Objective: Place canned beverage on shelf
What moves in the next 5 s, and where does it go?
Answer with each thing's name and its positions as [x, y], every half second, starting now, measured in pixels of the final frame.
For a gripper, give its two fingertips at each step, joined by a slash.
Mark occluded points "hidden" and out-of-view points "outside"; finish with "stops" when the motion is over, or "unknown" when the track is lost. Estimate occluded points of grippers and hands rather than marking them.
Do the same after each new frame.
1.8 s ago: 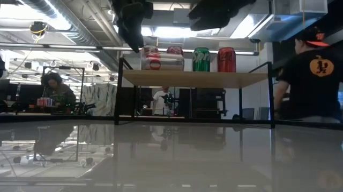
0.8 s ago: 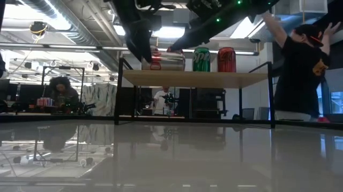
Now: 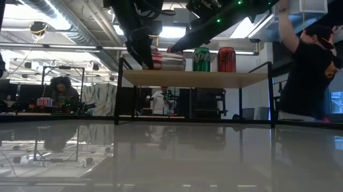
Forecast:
silver Diet Coke can: [163, 61] [154, 53] [153, 45] [154, 46] [153, 48] [152, 49] [151, 50] [150, 50] stops
robot's left gripper: [148, 70]/[151, 69] [137, 56]/[139, 53] [139, 49]/[139, 45] stops
robot's right gripper: [172, 51]/[177, 50] [169, 42]/[176, 45] [171, 39]/[183, 39] [172, 42]/[183, 43] [169, 52]/[180, 51] [169, 49]/[182, 48] [170, 49]/[183, 48] [167, 57]/[181, 56] stops

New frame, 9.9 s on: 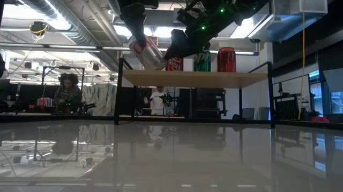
silver Diet Coke can: [147, 53] [146, 53] [147, 53] [147, 53] [147, 53] [146, 52] [145, 49] [144, 47] [146, 49] [145, 38] [146, 28]
robot's left gripper: [143, 45]/[144, 46] [141, 46]/[142, 46] [141, 46]/[142, 47] [141, 46]/[142, 47] [142, 46]/[143, 46] [143, 46]/[143, 46] [139, 38]/[140, 38] [137, 35]/[137, 34] [129, 31]/[129, 30] [114, 27]/[115, 24] [119, 24]/[123, 16]
robot's right gripper: [166, 58]/[179, 57] [165, 58]/[177, 58] [160, 53]/[171, 56] [152, 56]/[163, 58] [147, 62]/[159, 62] [149, 63]/[158, 62] [147, 59]/[157, 59] [145, 55]/[155, 58] [146, 59]/[156, 61] [144, 48]/[156, 53] [143, 35]/[154, 44]

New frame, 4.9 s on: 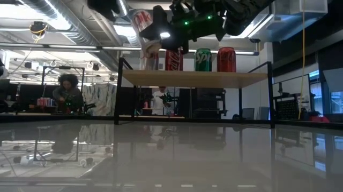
silver Diet Coke can: [145, 30] [147, 19] [150, 7] [150, 7] [150, 9] [151, 10] [151, 9] [150, 8] [150, 11] [150, 15] [150, 20]
robot's left gripper: [114, 22]/[117, 14] [129, 21]/[135, 11] [139, 8]/outside [144, 9]/outside [144, 14]/[153, 2] [148, 15]/[157, 4] [149, 14]/[157, 4] [149, 16]/[158, 3] [150, 18]/[160, 5] [150, 17]/[160, 7] [151, 16]/[159, 7]
robot's right gripper: [143, 35]/[154, 44] [144, 23]/[154, 35] [145, 6]/[153, 22] [145, 5]/[152, 22] [145, 6]/[152, 23] [144, 7]/[151, 23] [143, 7]/[151, 24] [143, 6]/[150, 22] [142, 13]/[151, 27] [143, 19]/[153, 32] [142, 21]/[152, 34]

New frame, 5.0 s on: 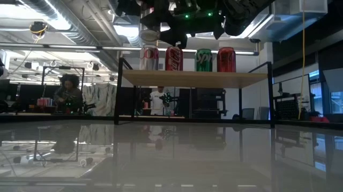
silver Diet Coke can: [150, 20] [150, 20] [151, 20] [149, 30] [148, 40] [147, 51] stops
robot's left gripper: [151, 16]/[159, 7] [152, 16]/[160, 7] [152, 16]/[160, 7] [149, 21]/[157, 13] [151, 37]/[159, 31] [148, 46]/[157, 42] [147, 47]/[157, 42] [147, 47]/[157, 42] [145, 44]/[157, 37] [142, 27]/[151, 15] outside
robot's right gripper: [142, 21]/[152, 34] [140, 18]/[152, 34] [139, 17]/[152, 34] [155, 15]/[166, 28] outside/[185, 13] outside/[185, 13] stops

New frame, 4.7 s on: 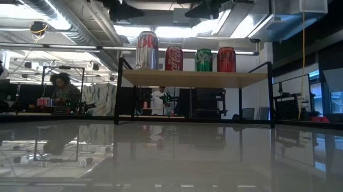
robot's left gripper: [145, 16]/outside outside outside outside outside outside outside outside outside outside outside
robot's right gripper: [177, 2]/[185, 16] [178, 4]/[186, 17] [180, 10]/[187, 22] [180, 11]/[187, 23] stops

